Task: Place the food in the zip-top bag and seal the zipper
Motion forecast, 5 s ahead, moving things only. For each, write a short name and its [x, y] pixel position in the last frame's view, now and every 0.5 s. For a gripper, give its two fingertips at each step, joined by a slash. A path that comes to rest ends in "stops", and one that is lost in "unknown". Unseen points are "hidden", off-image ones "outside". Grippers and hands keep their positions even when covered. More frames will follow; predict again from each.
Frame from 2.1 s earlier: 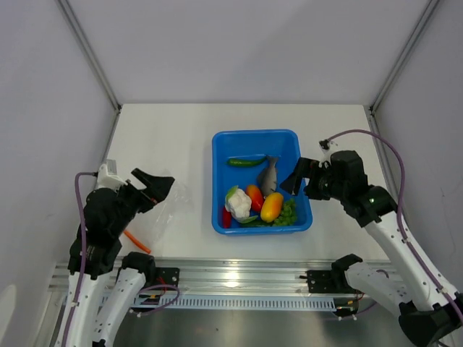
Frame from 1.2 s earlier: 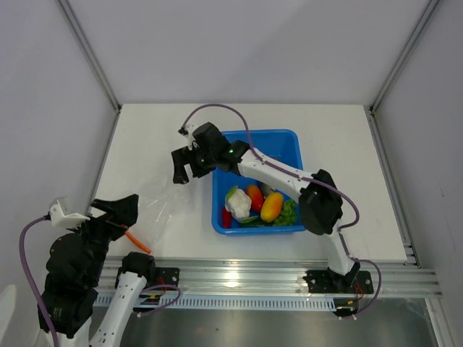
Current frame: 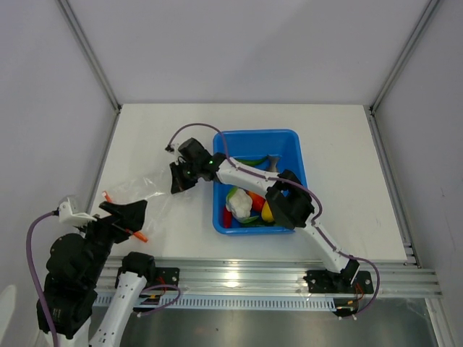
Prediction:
clear zip-top bag with orange zipper: [146, 201] [155, 152] [194, 149] [204, 167] [207, 176] [196, 184] [165, 191] [158, 196] [175, 197] [182, 202] [184, 205]
robot's left gripper: [124, 210]/[143, 199] [116, 209]/[137, 201] [138, 200]/[156, 197] [159, 198]/[174, 193] [173, 197]/[184, 193] [174, 193]/[174, 193] [134, 188]/[134, 188] [147, 180]/[147, 180] [173, 174]/[173, 174] [190, 188]/[190, 188] [192, 192]/[192, 192]
robot's right gripper: [173, 191]/[173, 191] [185, 147]/[185, 147] [225, 154]/[225, 154] [238, 167]/[238, 167] [243, 176]/[243, 176] [239, 183]/[241, 180] [232, 175]/[251, 170] [237, 188]/[259, 182] [236, 191]/[258, 184] [231, 199]/[252, 192] [230, 208]/[251, 198]

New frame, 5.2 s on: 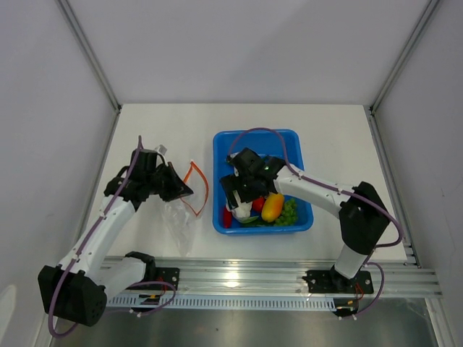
clear zip-top bag with orange zipper: [184, 206] [185, 206] [185, 206] [189, 204] [194, 201] [195, 198] [190, 196] [185, 197] [186, 198] [195, 187] [200, 182]
white cauliflower with green leaves: [239, 205] [241, 200] [241, 190] [230, 160] [216, 163] [207, 177] [205, 182] [201, 183] [202, 193] [207, 178] [198, 177]
robot's left gripper: [192, 192]/[192, 192] [192, 194]/[192, 194] [192, 195]/[192, 195] [191, 190]/[191, 190] [190, 185]/[190, 185] [191, 182]/[191, 182] [187, 181]/[187, 181] [186, 182]/[186, 182] [182, 182]/[182, 182] [186, 175]/[186, 175] [197, 173]/[197, 173]
robot's right gripper: [231, 207]/[251, 198] [238, 200]/[242, 199] [245, 187]/[247, 186] [231, 154]/[234, 154] [217, 158]/[220, 160] [208, 174]/[212, 176] [213, 177]/[218, 179] [200, 176]/[205, 177] [198, 191]/[202, 189] [199, 184]/[204, 184] [196, 172]/[200, 174]

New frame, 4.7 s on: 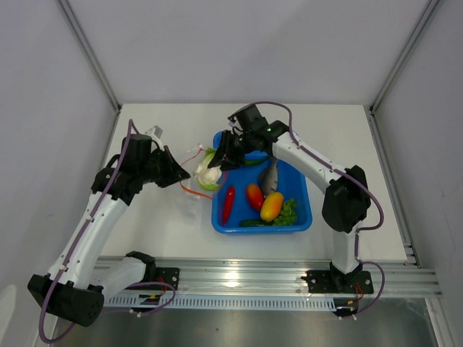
white cauliflower with green leaves: [209, 170] [197, 180] [196, 190] [195, 197] [194, 198] [194, 199] [194, 199] [195, 199] [196, 199] stops
red-orange mango: [255, 197] [255, 197] [255, 197] [255, 197] [255, 197] [255, 197] [255, 197] [251, 196] [245, 197] stops
robot's left gripper: [189, 175]/[189, 175] [199, 172]/[199, 172] [197, 170]/[197, 170] [195, 169]/[195, 169] [194, 173]/[194, 173] [194, 176]/[194, 176] [195, 179]/[195, 179] [196, 179]/[196, 179] [196, 179]/[196, 179] [200, 178]/[200, 178] [200, 178]/[200, 178]
robot's right gripper: [209, 169]/[214, 171] [197, 173]/[202, 174] [201, 186]/[212, 186] [197, 178]/[215, 176] [236, 136]/[254, 138] [261, 159]/[281, 162] [264, 166]/[282, 168] [268, 165]/[273, 166] [271, 163]/[271, 163] [274, 142]/[278, 144] [263, 170]/[279, 175]

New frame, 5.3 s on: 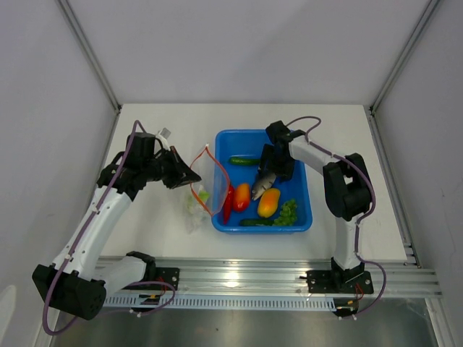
clear zip-top bag with orange zipper: [205, 188] [205, 188] [205, 188] [208, 188] [213, 192] [213, 192] [212, 194] [211, 196] stops
white cauliflower with green leaves: [198, 202] [198, 202] [198, 202] [200, 204] [205, 209] [206, 210] [205, 212] [204, 214] [205, 214] [203, 214] [201, 211]
grey toy fish: [265, 181] [264, 182] [261, 179] [253, 147] [226, 152] [222, 163] [219, 176] [218, 185] [218, 183] [217, 178] [218, 162]
robot's left gripper: [200, 178]/[200, 178] [200, 178]/[200, 178] [200, 179]/[200, 179] [204, 180]/[204, 180] [210, 177]/[210, 177] [210, 172]/[210, 172] stops
robot's right gripper: [262, 175]/[280, 181] [264, 179]/[266, 180] [264, 174]/[265, 174] [256, 142]/[256, 142] [228, 146]/[228, 146] [222, 157]/[223, 157] [219, 172]/[219, 171] [216, 187]/[223, 183] [216, 185]/[226, 181] [216, 178]/[216, 178] [221, 162]/[221, 162]

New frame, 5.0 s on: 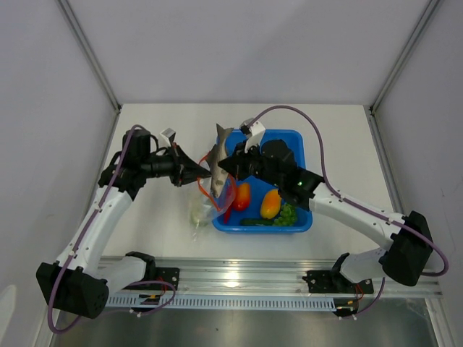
clear zip-top bag with orange zipper: [210, 197] [206, 194] [206, 192] [207, 194] [208, 195] [208, 195] [209, 195] [209, 196] [207, 203] [203, 211] [204, 208]
white cauliflower with green leaves: [202, 211] [198, 207] [197, 208] [196, 209] [196, 209] [196, 210] [198, 210] [198, 211] [194, 217] [189, 225] [196, 223]
grey toy fish: [218, 162] [218, 164] [219, 177] [221, 182] [222, 182] [221, 183] [223, 179] [222, 184] [218, 200] [214, 209] [213, 202]
robot's left gripper: [211, 174]/[211, 174] [211, 171]/[211, 171] [211, 165]/[211, 165] [211, 166]/[211, 166] [211, 168]/[211, 168] [211, 169]/[211, 169] [211, 170]/[211, 170] [212, 168]/[212, 168] [212, 165]/[212, 165] [210, 172]/[210, 172] [205, 182]/[205, 182]
robot's right gripper: [221, 162]/[221, 162] [220, 162]/[221, 162] [212, 186]/[226, 177] [220, 168]/[242, 159] [222, 156]/[238, 152] [224, 160]/[228, 159] [227, 154]/[227, 154] [225, 158]/[225, 158] [220, 190]/[220, 190] [225, 190]/[225, 190] [218, 163]/[218, 163]

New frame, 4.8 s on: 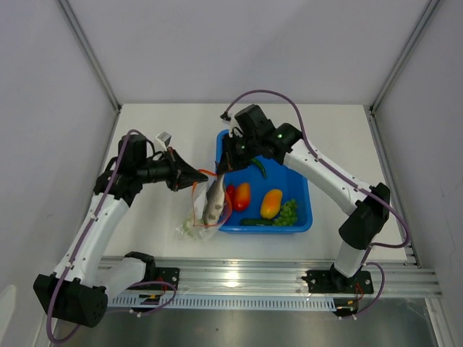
clear zip-top bag with orange zipper: [205, 208] [204, 208] [199, 219] [198, 222] [197, 218] [196, 207] [193, 199] [188, 201] [194, 196] stops
white cauliflower with green leaves: [195, 224] [199, 220] [202, 219] [201, 220] [200, 216] [196, 207] [190, 199] [178, 214] [187, 203] [186, 209] [185, 211]
grey toy fish: [214, 198] [210, 208] [203, 220] [203, 220] [202, 216] [198, 208] [194, 201] [191, 215] [195, 200] [197, 205] [199, 207]
robot's left gripper: [207, 178]/[207, 178] [200, 190]/[200, 190] [191, 215]/[191, 215] [190, 218]/[190, 218] [191, 214]/[191, 214] [192, 213]/[192, 213] [178, 199]/[178, 199] [175, 189]/[175, 189] [179, 199]/[179, 199] [182, 196]/[182, 196] [184, 189]/[184, 189]
robot's right gripper: [218, 172]/[218, 172] [215, 173]/[215, 173] [201, 200]/[203, 200] [212, 204]/[227, 200] [214, 210]/[222, 207] [212, 207]/[212, 207] [182, 162]/[182, 162] [195, 177]/[195, 177] [197, 172]/[197, 172] [203, 171]/[203, 171] [203, 163]/[219, 158]

